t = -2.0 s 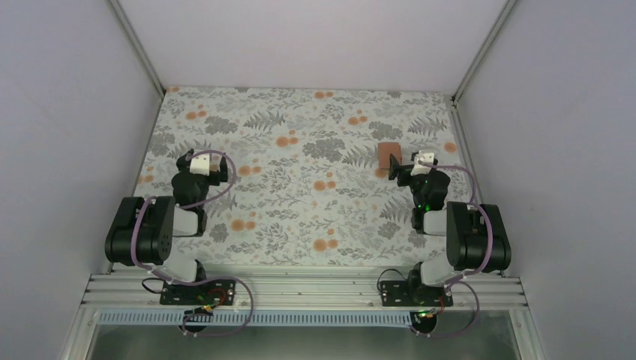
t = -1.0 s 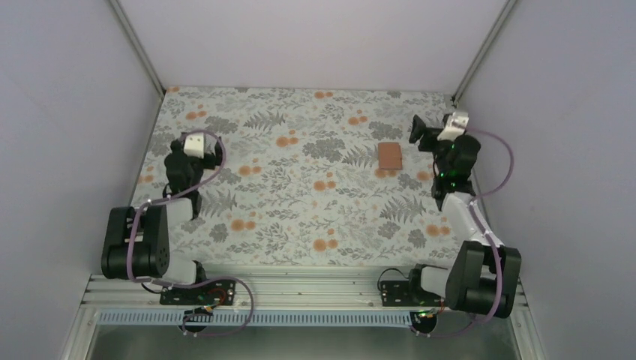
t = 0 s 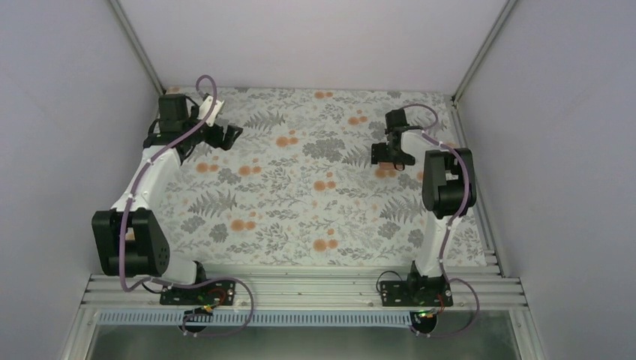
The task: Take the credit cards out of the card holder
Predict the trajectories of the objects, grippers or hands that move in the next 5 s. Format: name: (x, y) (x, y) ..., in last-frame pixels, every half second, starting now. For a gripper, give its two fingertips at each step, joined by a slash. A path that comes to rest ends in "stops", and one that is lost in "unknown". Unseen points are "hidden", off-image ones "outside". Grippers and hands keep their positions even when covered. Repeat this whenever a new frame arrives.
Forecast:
orange card holder: (390, 156) (390, 156) (365, 162) (329, 178) (313, 182) (314, 175) (317, 165) (315, 149) (314, 133) (306, 140) (296, 153)
robot's left gripper: (216, 115)/(242, 130) (222, 120)/(246, 136) (261, 119)/(277, 142) (309, 147)/(303, 181) (299, 163)/(286, 187) (295, 169)/(292, 175) (297, 139)/(298, 144) (298, 127)/(298, 131) (299, 137)/(298, 142) (297, 133)/(296, 155) (296, 152)/(296, 155)
robot's right gripper: (376, 159)/(403, 161) (380, 158)/(399, 159) (359, 164)/(374, 166) (320, 177)/(329, 178) (303, 181)/(310, 180) (302, 182)/(308, 180) (323, 150)/(331, 139) (323, 144)/(331, 112) (319, 140)/(319, 128) (308, 137)/(309, 133) (300, 158)/(301, 153)

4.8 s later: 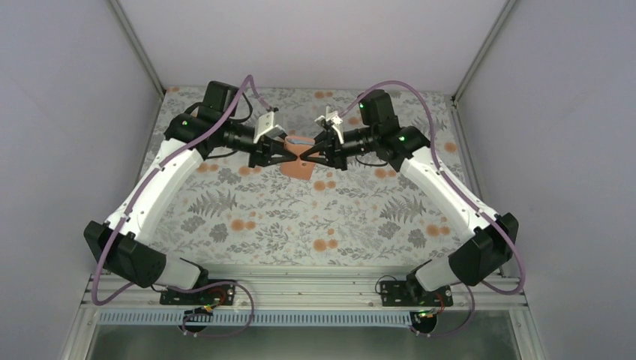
orange card holder: (299, 159) (289, 140) (278, 127) (275, 123) (275, 124) (275, 125) (281, 146) (283, 163) (284, 168) (287, 145) (291, 123)
robot's left gripper: (297, 147)/(296, 158) (287, 135)/(288, 138) (274, 117)/(277, 119) (272, 115)/(275, 117) (273, 117)/(276, 120) (271, 122)/(274, 125) (278, 137)/(279, 142) (277, 156)/(277, 161) (280, 154)/(279, 159) (282, 134)/(282, 166) (268, 112)/(287, 141)
robot's right gripper: (301, 156)/(301, 152) (308, 131)/(318, 121) (274, 127)/(286, 121) (279, 122)/(287, 119) (300, 120)/(301, 119) (315, 140)/(337, 124) (296, 156)/(303, 127) (302, 167)/(304, 144) (291, 175)/(291, 150) (285, 157)/(286, 153) (297, 118)/(300, 117)

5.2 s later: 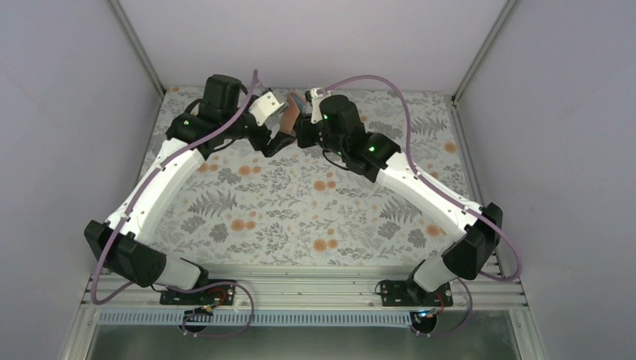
orange card holder: (293, 114) (282, 120) (280, 129) (281, 137) (281, 137) (279, 133) (283, 131) (294, 124) (293, 126) (289, 132) (288, 135)
black credit card: hidden hidden hidden (293, 142) (293, 142) (292, 137) (296, 132) (300, 125) (298, 127) (293, 135) (293, 139)
robot's left gripper: (275, 112)/(294, 140) (258, 107)/(274, 127) (270, 127)/(271, 129) (275, 135)/(275, 136) (275, 130)/(275, 131) (274, 127)/(275, 128) (274, 127)/(275, 129) (257, 107)/(277, 133) (289, 139)/(292, 157) (278, 135)/(281, 144) (281, 140)/(283, 148)
robot's right gripper: (291, 119)/(295, 118) (288, 122)/(291, 121) (290, 133)/(293, 130) (309, 154)/(317, 135) (307, 157)/(314, 134) (292, 156)/(303, 135) (295, 137)/(297, 135) (312, 122)/(316, 122) (295, 137)/(299, 136) (296, 137)/(298, 134) (295, 146)/(296, 143)

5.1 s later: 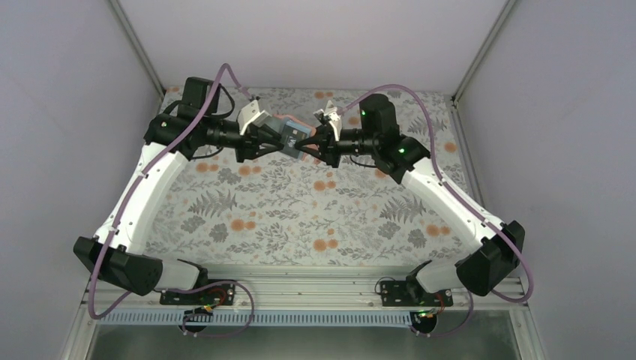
robot's right gripper: (295, 146)/(296, 143) (293, 147)/(294, 144) (292, 153)/(293, 144) (298, 153)/(298, 150) (302, 157)/(302, 153) (303, 158)/(303, 155) (303, 162)/(303, 154) (309, 161)/(308, 150) (307, 153)/(307, 150) stops

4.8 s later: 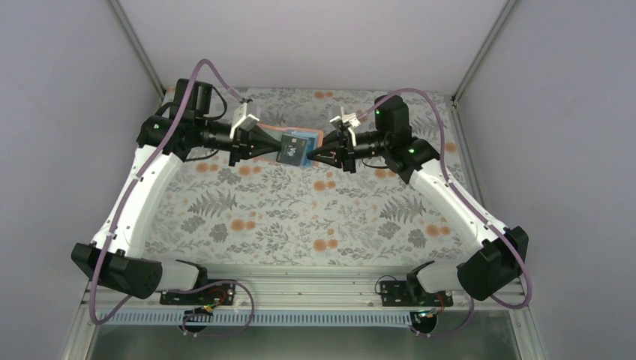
orange card holder: (293, 144) (293, 145) (294, 142) (297, 142) (297, 145) (295, 144) (295, 141) (303, 137) (322, 122) stops
black credit card: (292, 150) (292, 151) (294, 150) (300, 149) (297, 151) (292, 148) (286, 143) (278, 132) (259, 130) (264, 160) (267, 174)
robot's left gripper: (279, 146)/(279, 147) (279, 145)/(279, 147) (281, 141)/(282, 144) (289, 143)/(289, 156) (287, 154)/(287, 155) (278, 147)/(278, 148) (273, 143)/(273, 144) (264, 133)/(264, 134) (248, 133)/(249, 134) (258, 165)/(258, 165) (259, 178)/(259, 178)
robot's right gripper: (308, 155)/(308, 152) (309, 156)/(309, 153) (309, 155)/(309, 152) (310, 154)/(310, 151) (311, 156)/(310, 154) (315, 154)/(314, 151) (317, 152)/(316, 149) (324, 148)/(325, 146) (339, 133)/(340, 131) stops

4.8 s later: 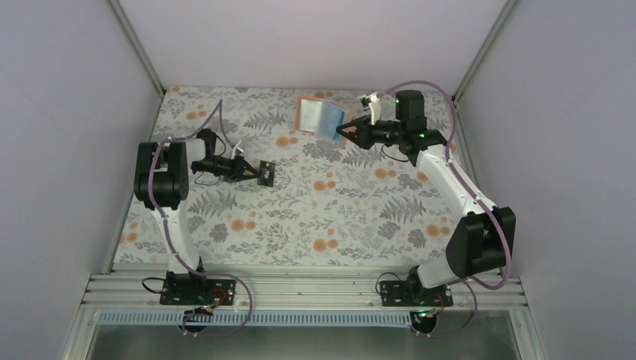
orange card holder: (324, 119) (322, 120) (316, 124) (304, 132) (300, 139) (299, 141) (300, 145) (297, 146) (295, 147) (297, 139) (299, 133)
robot's left gripper: (259, 176)/(259, 175) (258, 176)/(263, 173) (247, 144)/(259, 146) (270, 121)/(278, 147) (282, 129)/(286, 154) (286, 146)/(286, 147) (291, 153)/(291, 154) (293, 147)/(291, 161) (292, 135)/(295, 156) (296, 132)/(303, 161) (291, 141)/(293, 146)
robot's right gripper: (338, 129)/(339, 128) (337, 130)/(339, 129) (330, 133)/(331, 132) (319, 143)/(320, 142) (320, 148)/(320, 146) (320, 151)/(320, 146) (309, 151)/(312, 140) (300, 151)/(301, 147) (299, 151)/(300, 149) (296, 139)/(297, 137) (299, 136)/(301, 134)

